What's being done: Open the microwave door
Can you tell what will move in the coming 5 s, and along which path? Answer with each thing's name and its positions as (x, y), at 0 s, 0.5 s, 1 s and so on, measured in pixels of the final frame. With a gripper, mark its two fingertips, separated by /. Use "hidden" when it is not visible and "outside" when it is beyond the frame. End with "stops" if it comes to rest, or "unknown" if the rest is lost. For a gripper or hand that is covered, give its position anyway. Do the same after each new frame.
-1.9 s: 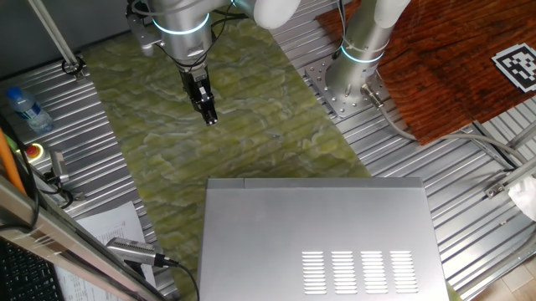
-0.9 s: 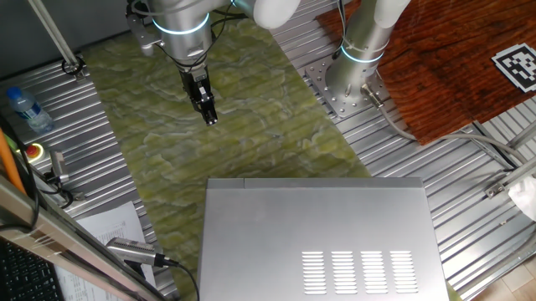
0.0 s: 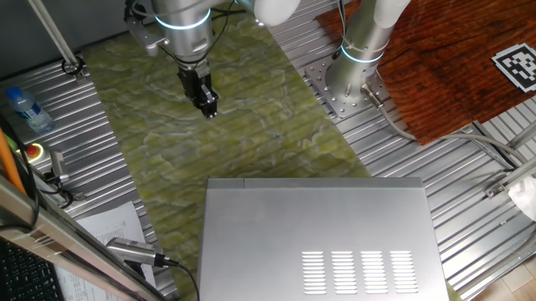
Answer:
gripper: (208, 117)/(196, 104) (202, 114)/(199, 111) (199, 114)/(199, 114) (199, 115)/(199, 115) (201, 119)/(201, 119) (205, 127)/(205, 127) (205, 135)/(205, 135) (207, 136)/(207, 136) (208, 136)/(208, 136) (213, 137)/(213, 137) (214, 137)/(214, 137)

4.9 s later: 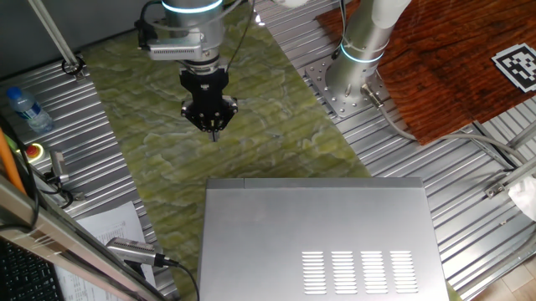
gripper: (214, 137)/(214, 137) (214, 138)/(214, 138) (216, 139)/(216, 139) (228, 146)/(228, 146) (229, 146)/(229, 146) (246, 151)/(246, 151) (252, 161)/(243, 162) (259, 164)/(242, 166) (261, 171)/(244, 173) (262, 177)/(249, 178) (260, 179)/(252, 180)

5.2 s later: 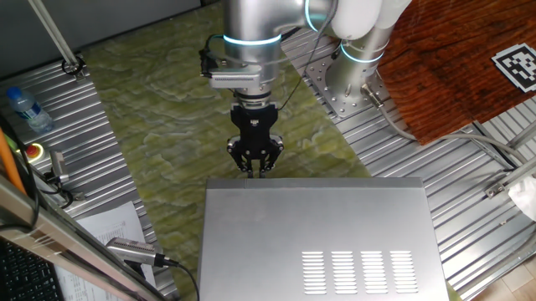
gripper: (259, 179)/(253, 179) (258, 178)/(253, 178) (257, 173)/(253, 174) (257, 163)/(252, 164) (262, 146)/(244, 149) (266, 138)/(232, 137) (255, 140)/(230, 137) (246, 137)/(238, 135) (243, 136)/(236, 134) (234, 127)/(229, 125) (225, 116)/(222, 113)

